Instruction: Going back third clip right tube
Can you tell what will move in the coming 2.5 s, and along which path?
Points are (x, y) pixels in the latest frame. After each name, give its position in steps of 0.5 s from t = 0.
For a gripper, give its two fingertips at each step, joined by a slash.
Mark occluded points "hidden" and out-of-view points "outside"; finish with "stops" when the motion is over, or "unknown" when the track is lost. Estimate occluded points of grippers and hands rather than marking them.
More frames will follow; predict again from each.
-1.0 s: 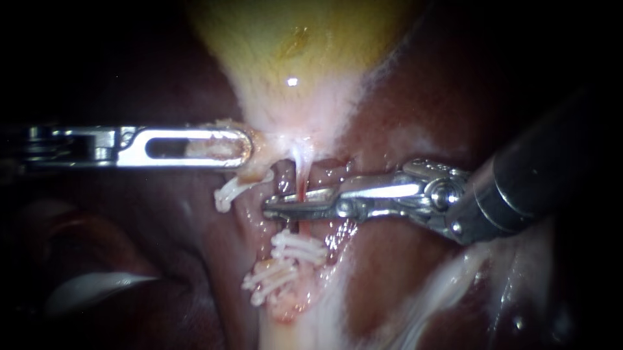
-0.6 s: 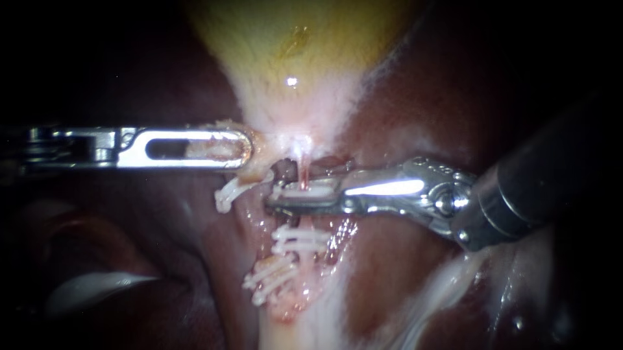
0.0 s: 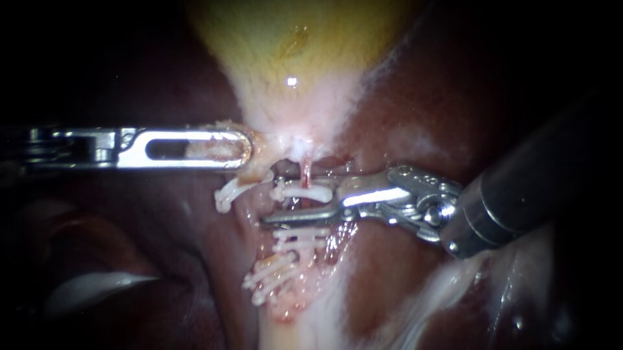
left gripper: (252, 150)/(247, 143) (252, 150)/(247, 143) (248, 150)/(243, 143) (253, 149)/(249, 142) (277, 146)/(272, 138) (287, 139)/(282, 132)
right gripper: (277, 182)/(262, 222) (304, 175)/(291, 220) (356, 168)/(354, 228) (372, 169)/(373, 230) (377, 170)/(378, 232) (377, 170)/(378, 232)

